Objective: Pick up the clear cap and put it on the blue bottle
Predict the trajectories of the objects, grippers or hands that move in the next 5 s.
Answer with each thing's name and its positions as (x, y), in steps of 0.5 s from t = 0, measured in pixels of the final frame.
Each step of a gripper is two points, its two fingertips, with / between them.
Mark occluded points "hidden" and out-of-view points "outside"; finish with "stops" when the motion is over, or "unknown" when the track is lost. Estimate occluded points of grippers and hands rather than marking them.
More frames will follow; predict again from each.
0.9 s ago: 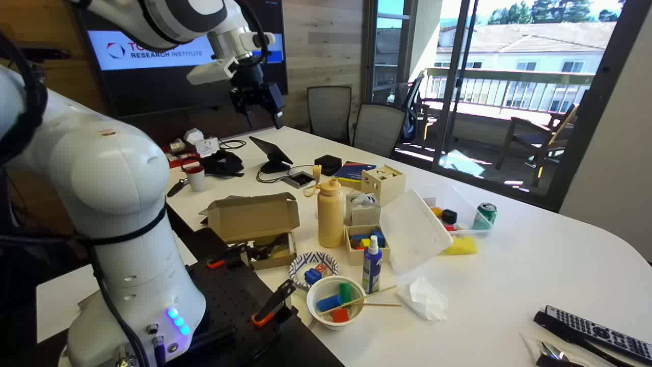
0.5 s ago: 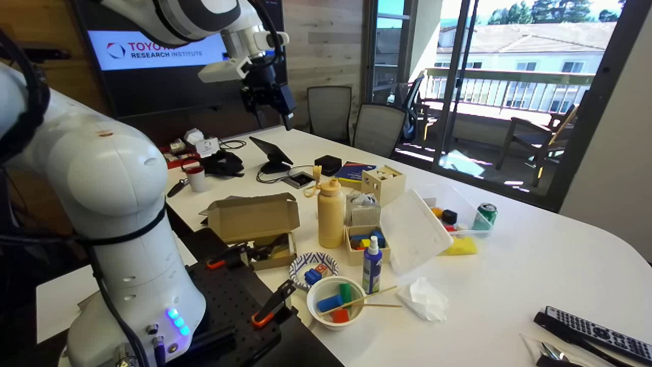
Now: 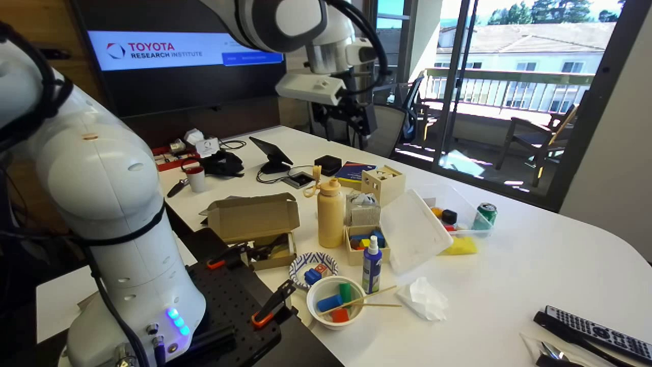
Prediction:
gripper: (363, 146)/(333, 139) (418, 198)/(385, 179) (430, 258)/(402, 233) (424, 312)/(400, 281) (417, 306)/(395, 276) (403, 307)/(384, 278) (397, 314)/(380, 285) (392, 316)/(376, 287) (389, 318)/(374, 289) (385, 311)/(377, 297) (385, 306)/(381, 299)

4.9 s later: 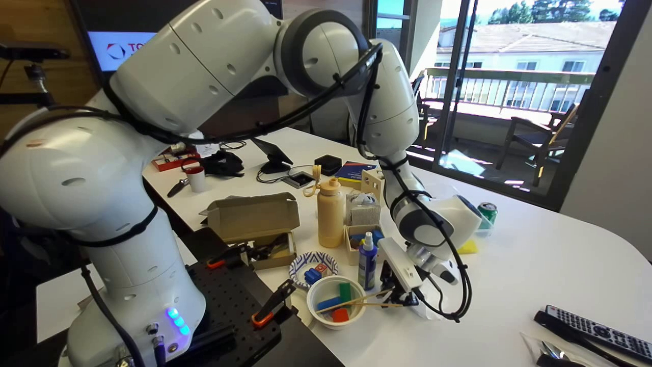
clear cap: (380, 301) (391, 295) (405, 286) (413, 271) (385, 234) (355, 221) (354, 225) (360, 229) (367, 231) stops
gripper: (384, 307)/(380, 299) (394, 300)/(390, 293) (412, 302)/(406, 296) (424, 275)/(418, 269) (392, 235)/(386, 230) (359, 220)/(354, 215) (362, 224)/(356, 219) (366, 232)/(360, 227) (374, 232)/(368, 227) stops

